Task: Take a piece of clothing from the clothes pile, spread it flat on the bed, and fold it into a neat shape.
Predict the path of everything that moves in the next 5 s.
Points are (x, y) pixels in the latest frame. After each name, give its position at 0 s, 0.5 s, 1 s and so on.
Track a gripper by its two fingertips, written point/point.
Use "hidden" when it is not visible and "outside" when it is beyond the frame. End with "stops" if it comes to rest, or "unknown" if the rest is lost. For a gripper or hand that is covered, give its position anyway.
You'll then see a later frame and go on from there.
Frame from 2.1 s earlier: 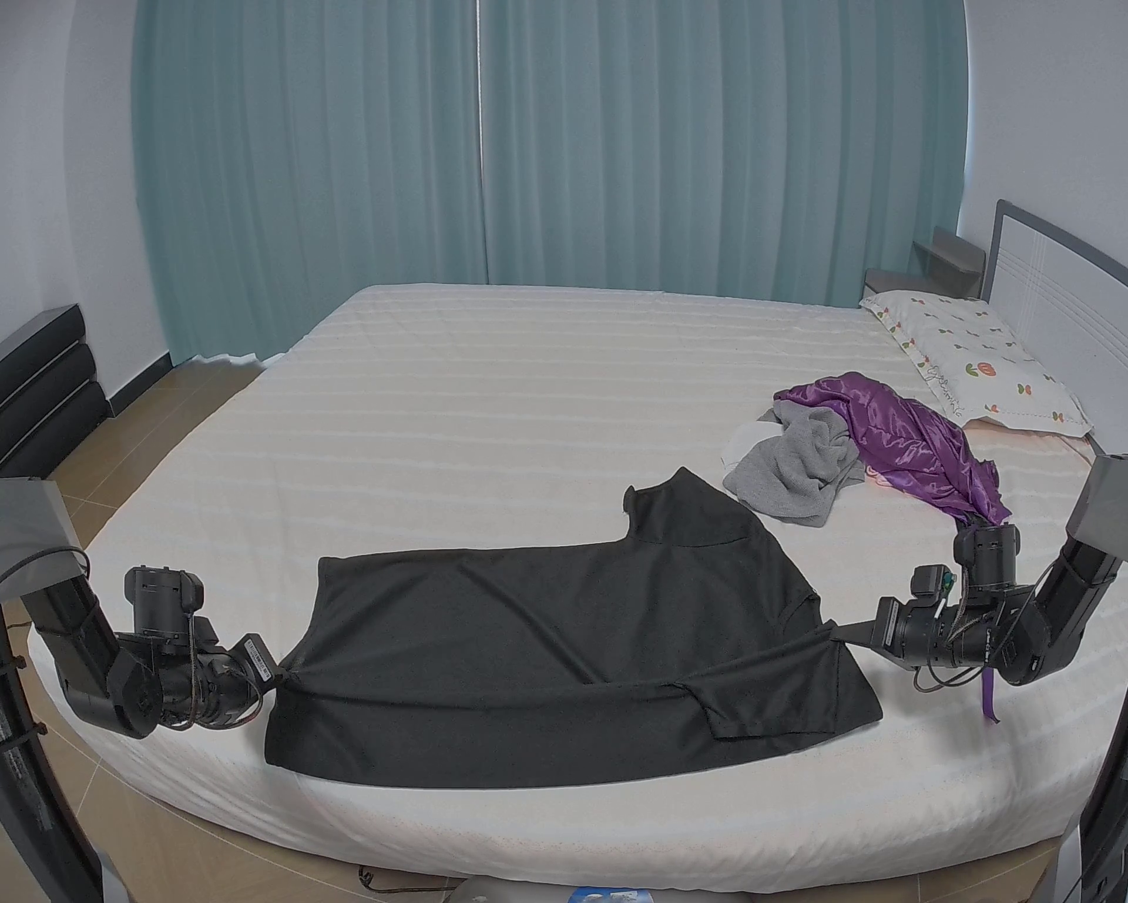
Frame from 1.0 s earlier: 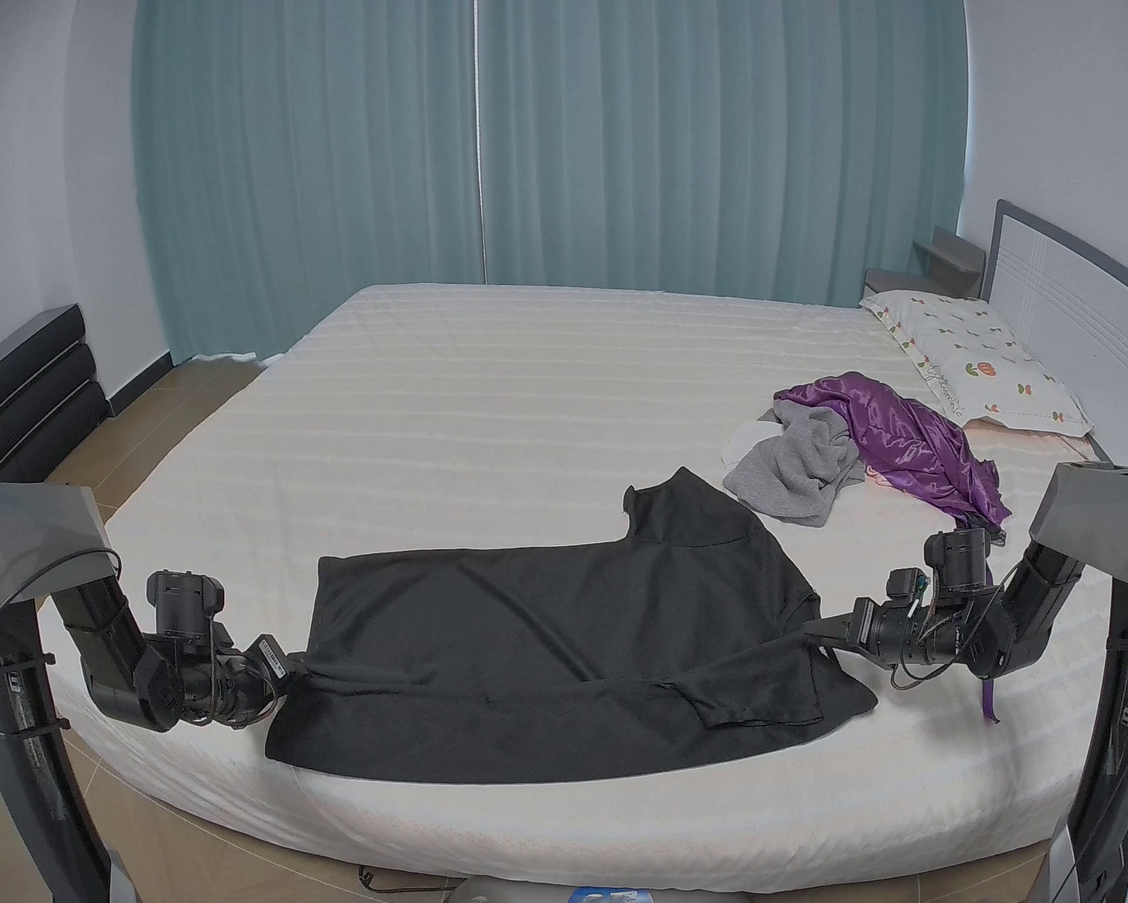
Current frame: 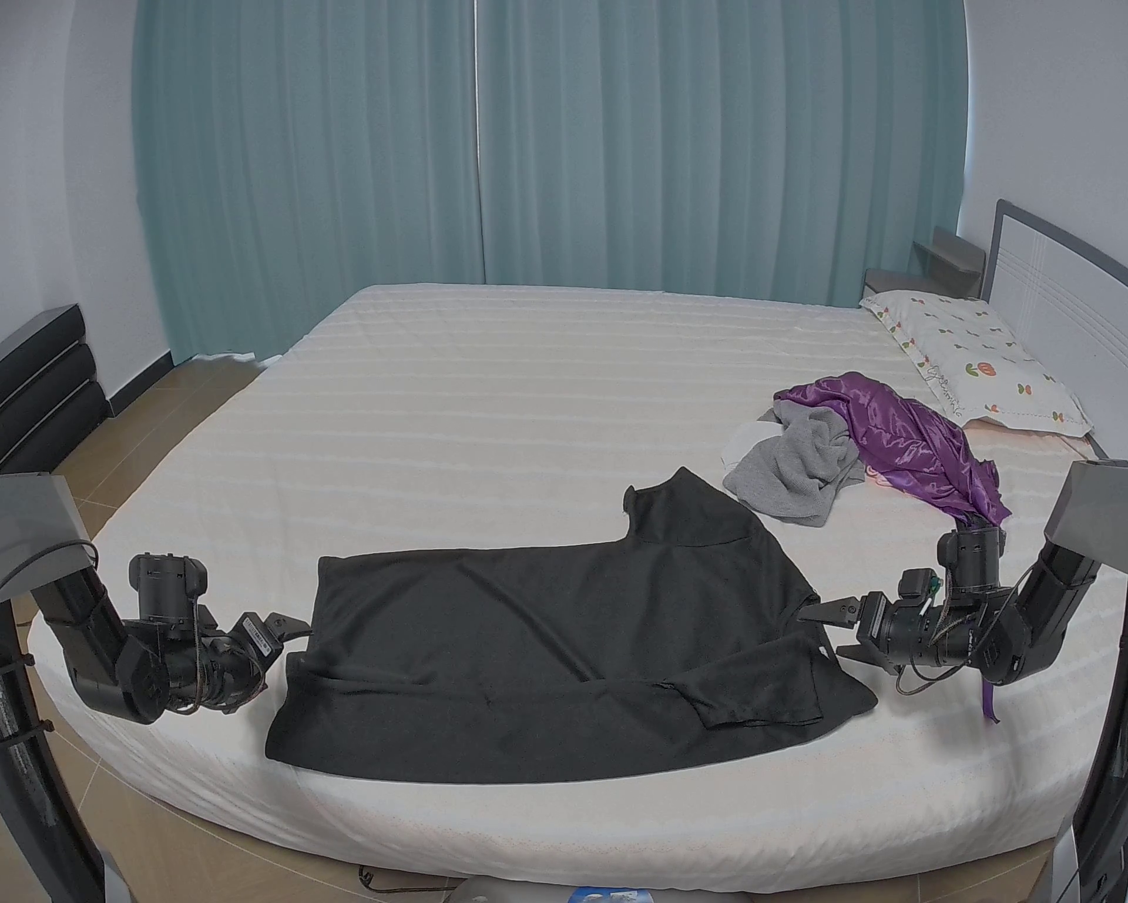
robot's left gripper: (264, 682)/(307, 629) (271, 594)/(311, 540) (307, 564)/(346, 515) (314, 573)/(353, 526) (324, 549)/(327, 546) (322, 544)/(324, 541) (323, 552)/(325, 549) (323, 555)/(325, 552) (323, 555)/(325, 552) (323, 554)/(325, 551) (318, 542)/(320, 539)
robot's right gripper: (802, 616)/(840, 650) (803, 613)/(839, 653) (803, 608)/(837, 650) (794, 605)/(829, 647) (795, 598)/(830, 639) (783, 566)/(823, 606) (748, 512)/(792, 550) (729, 483)/(776, 518) (729, 500)/(767, 526) (754, 510)/(756, 511) (773, 494)/(776, 497)

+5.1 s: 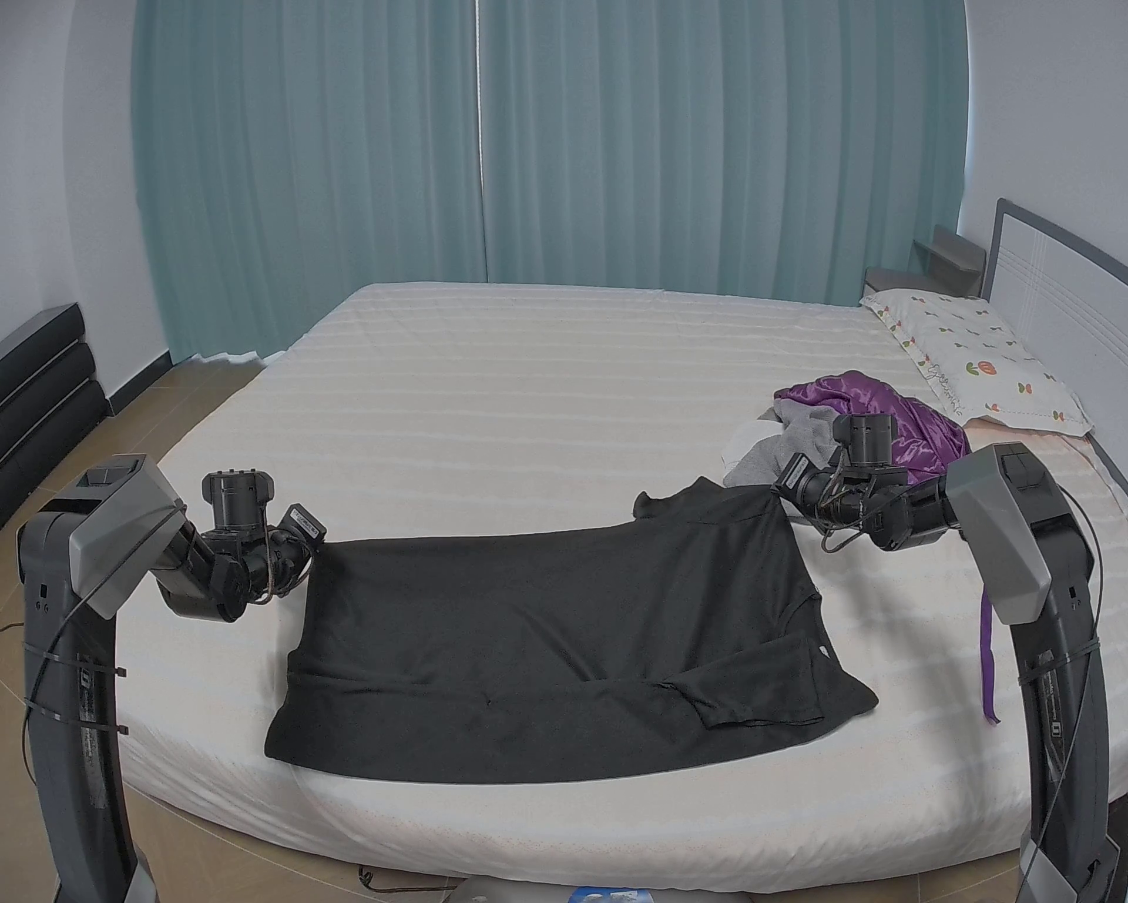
black T-shirt: (578, 642) (578, 642) (576, 651) (574, 664) (571, 678) (571, 682) stops
robot's left gripper: (317, 539)/(319, 536) (313, 540)/(315, 537) (310, 553)/(312, 550) (299, 573)/(301, 569) (291, 598)/(294, 595) (297, 636)/(299, 632) (272, 654)/(307, 596) (276, 643)/(303, 578) (283, 655)/(311, 591) (288, 671)/(319, 608) (280, 676)/(316, 615)
robot's right gripper: (779, 490)/(781, 492) (784, 492)/(786, 495) (793, 524)/(796, 526) (801, 538)/(803, 540) (819, 567)/(821, 570) (818, 613)/(826, 621) (791, 554)/(830, 592) (759, 573)/(800, 604) (782, 607)/(788, 611) (812, 616)/(814, 618) (796, 617)/(831, 638)

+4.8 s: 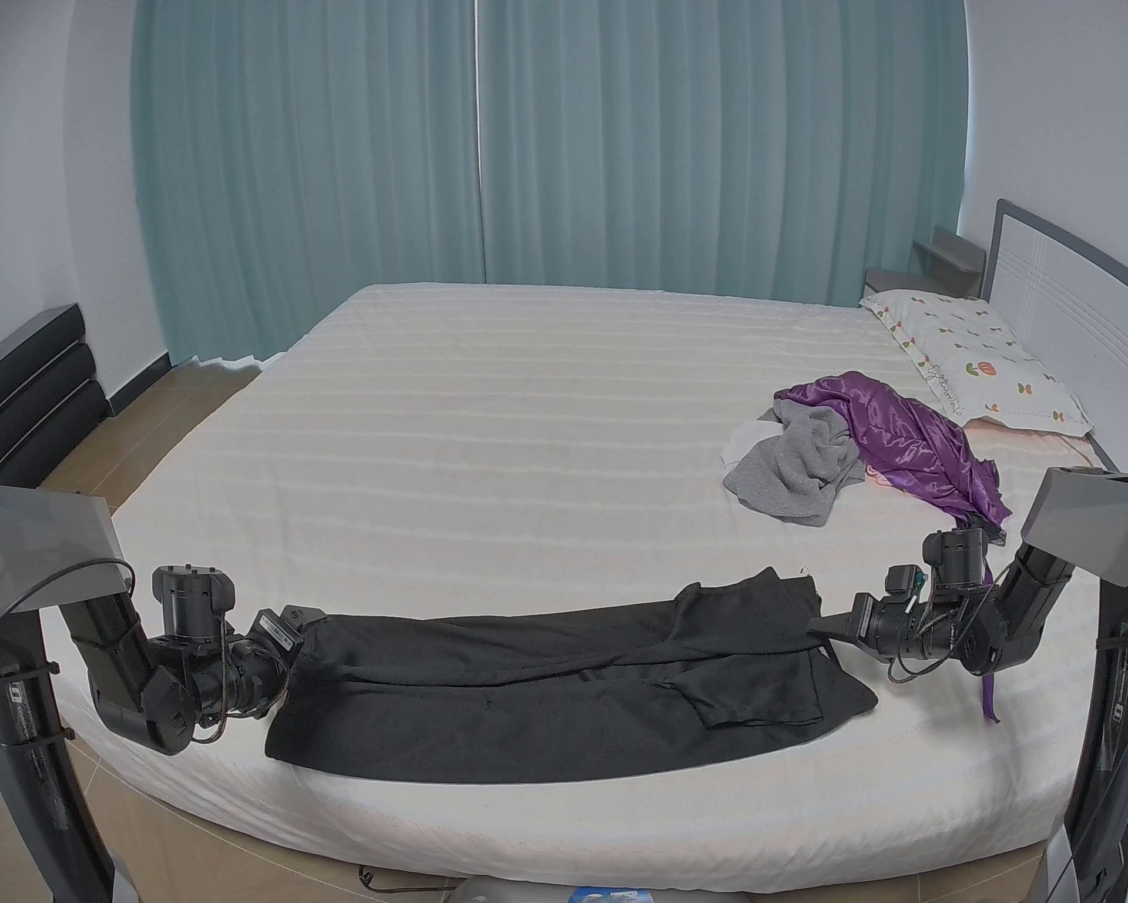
black T-shirt: (573, 688) (573, 688) (573, 688) (573, 688) (573, 688) (573, 688) (571, 681) (567, 663) (566, 654) (566, 650) (568, 666)
robot's left gripper: (287, 677)/(321, 615) (280, 663)/(317, 602) (302, 660)/(308, 652) (296, 648)/(299, 644) (296, 647)/(299, 643) (297, 647)/(299, 644) (296, 644)/(299, 641) (289, 583)/(291, 580) (294, 538)/(296, 534) (293, 541)/(295, 537) (292, 576)/(295, 573)
robot's right gripper: (811, 626)/(818, 631) (799, 611)/(841, 642) (800, 609)/(852, 640) (799, 606)/(850, 646) (783, 613)/(836, 657) (800, 631)/(808, 638) (806, 622)/(809, 625) (800, 545)/(802, 547) (788, 497)/(790, 499) (786, 493)/(788, 496) (793, 538)/(795, 540)

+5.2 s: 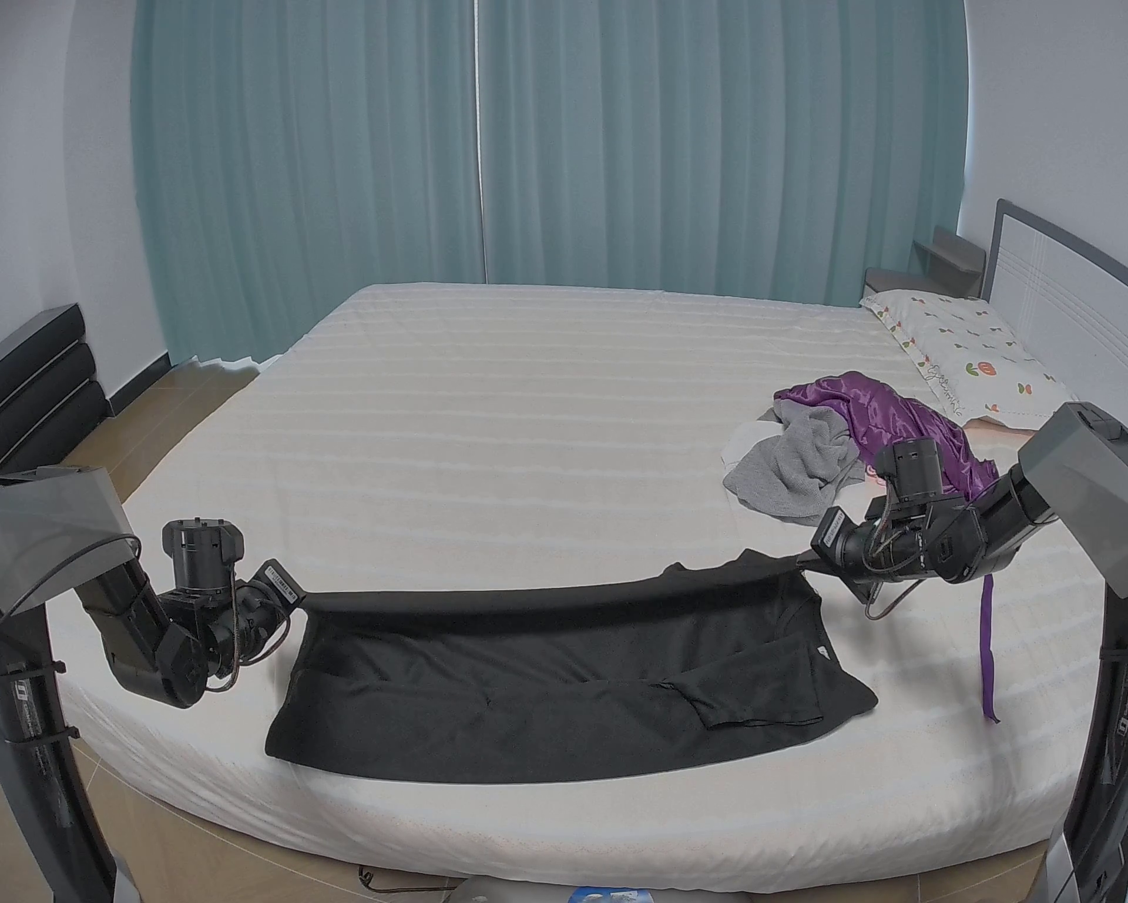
robot's left gripper: (288, 593)/(291, 589) (287, 647)/(290, 644) (263, 664)/(311, 614) (289, 625)/(331, 572) (306, 608)/(310, 603) (297, 608)/(299, 605) (299, 610)/(302, 607) (300, 610)/(302, 607) (299, 610)/(302, 607) (299, 609)/(303, 604) (270, 642)/(309, 588)
robot's right gripper: (804, 561)/(806, 564) (809, 619)/(812, 621) (788, 579)/(834, 623) (779, 551)/(818, 602) (781, 554)/(818, 606) (779, 547)/(815, 598) (779, 543)/(817, 592) (777, 550)/(818, 592) (802, 571)/(804, 573) (805, 569)/(812, 577) (808, 546)/(844, 598)

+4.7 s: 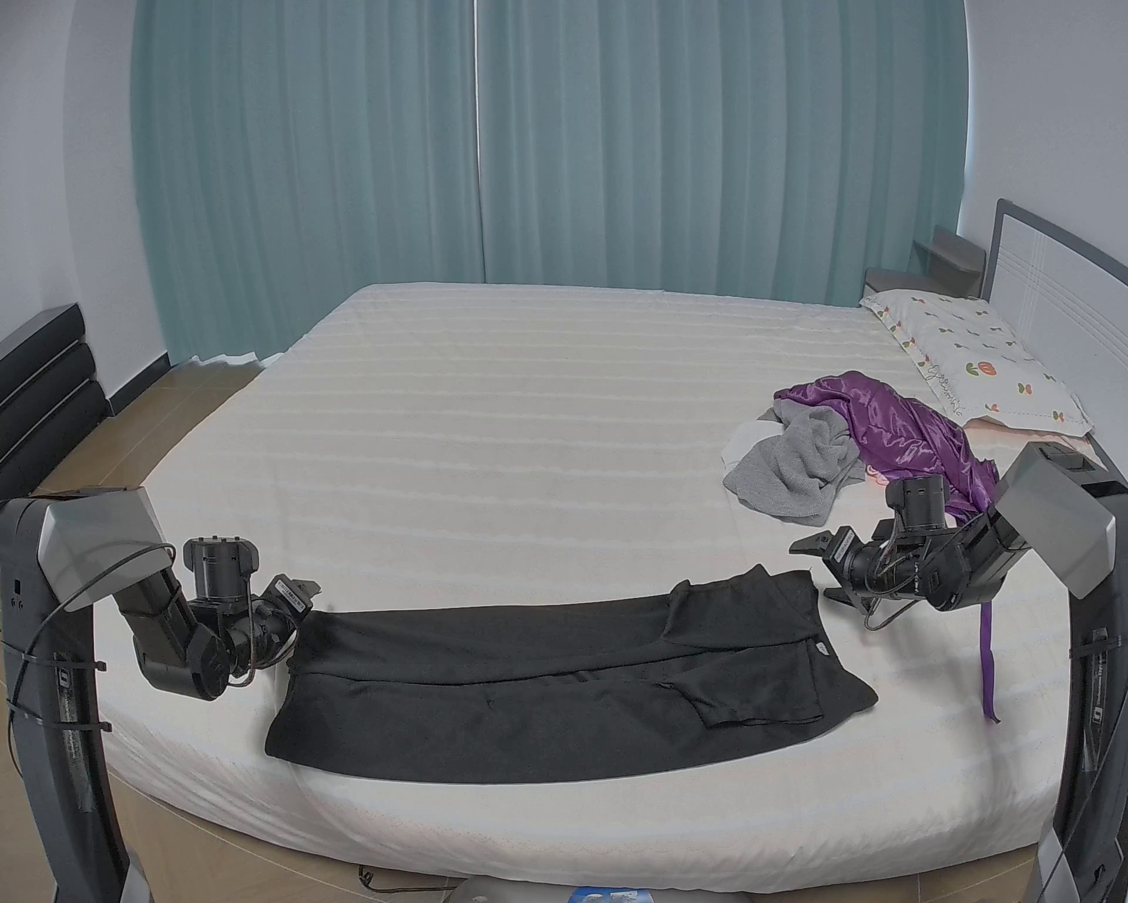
black T-shirt: (571, 683) (571, 683) (571, 661) (571, 660) (571, 660) (571, 660) (575, 658) (580, 684) stops
robot's left gripper: (286, 625)/(314, 588) (265, 659)/(305, 603) (272, 722)/(319, 668) (274, 741)/(326, 692) (300, 722)/(304, 719) (300, 723)/(303, 721) (287, 700)/(290, 697) (279, 707)/(282, 705) (263, 740)/(306, 712) (245, 701)/(299, 656) (283, 595)/(330, 545)
robot's right gripper: (795, 551)/(827, 592) (821, 566)/(857, 619) (847, 618)/(884, 673) (841, 639)/(881, 691) (811, 663)/(860, 708) (825, 681)/(833, 687) (848, 689)/(851, 691) (856, 746)/(859, 748) (842, 748)/(873, 767) (893, 669)/(939, 712) (858, 602)/(898, 649)

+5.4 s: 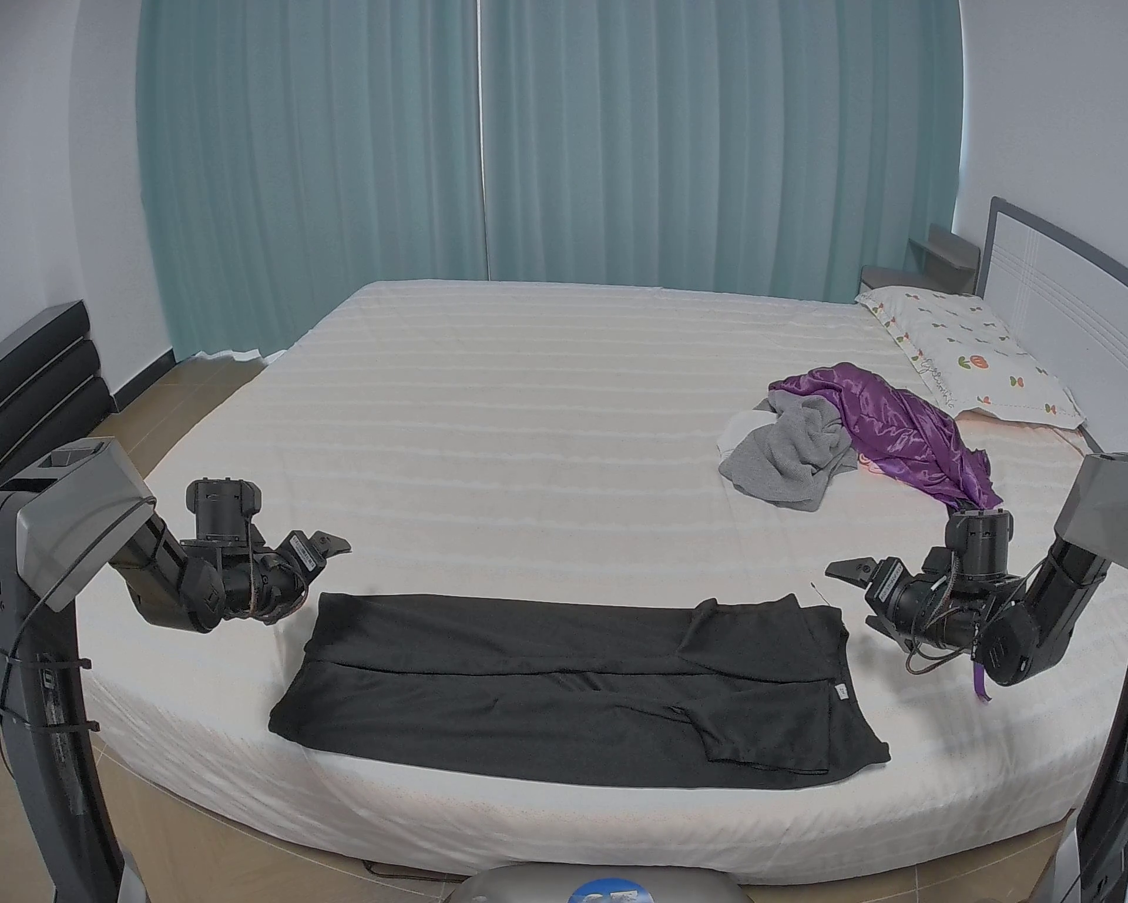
robot's left gripper: (302, 594)/(346, 546) (306, 613)/(350, 566) (309, 617)/(353, 571) (310, 609)/(355, 563) (318, 605)/(362, 558) (329, 587)/(331, 584) (331, 589)/(333, 586) (331, 589)/(333, 587) (331, 590)/(333, 588) (311, 605)/(349, 555) (321, 597)/(350, 562)
robot's right gripper: (831, 572)/(870, 620) (829, 580)/(864, 631) (827, 583)/(863, 635) (824, 586)/(860, 637) (824, 587)/(860, 638) (827, 587)/(862, 638) (829, 581)/(864, 632) (816, 590)/(847, 631) (838, 610)/(840, 613) stops

